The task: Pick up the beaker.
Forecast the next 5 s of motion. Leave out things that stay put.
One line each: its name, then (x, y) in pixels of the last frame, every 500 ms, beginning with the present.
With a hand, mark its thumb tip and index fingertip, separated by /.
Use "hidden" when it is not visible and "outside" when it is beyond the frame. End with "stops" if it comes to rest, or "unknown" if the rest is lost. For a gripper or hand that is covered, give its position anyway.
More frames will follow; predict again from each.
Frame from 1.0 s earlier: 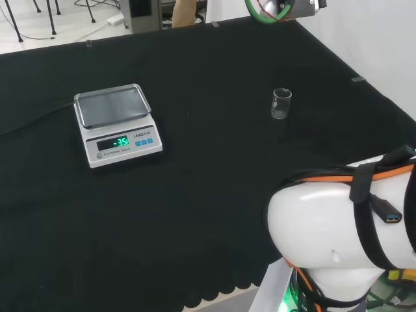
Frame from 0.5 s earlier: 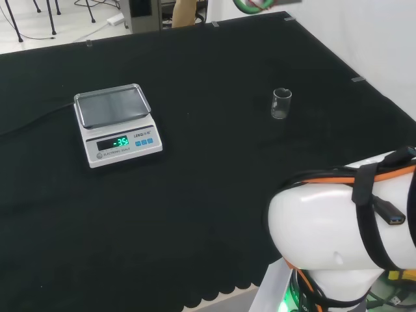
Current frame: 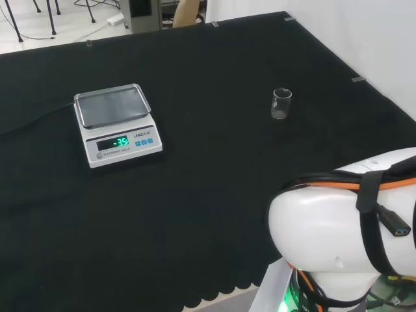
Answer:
white five-fingered robot hand: outside outside outside (225, 15)/(228, 1) (241, 29)/(243, 6) (256, 38)/(258, 16) (262, 54)/(264, 33) (266, 72)/(268, 52) (270, 90)/(272, 70) (271, 101)/(270, 75) (271, 106)/(269, 79)

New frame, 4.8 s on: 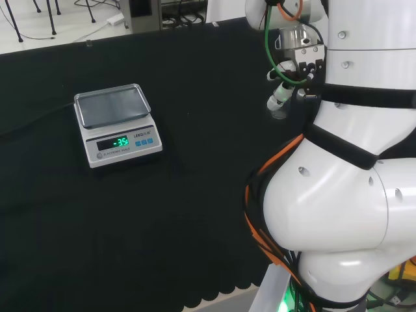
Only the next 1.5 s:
white five-fingered robot hand: (271, 107)/(270, 79) (270, 106)/(268, 80) (273, 110)/(271, 88) (276, 112)/(273, 94)

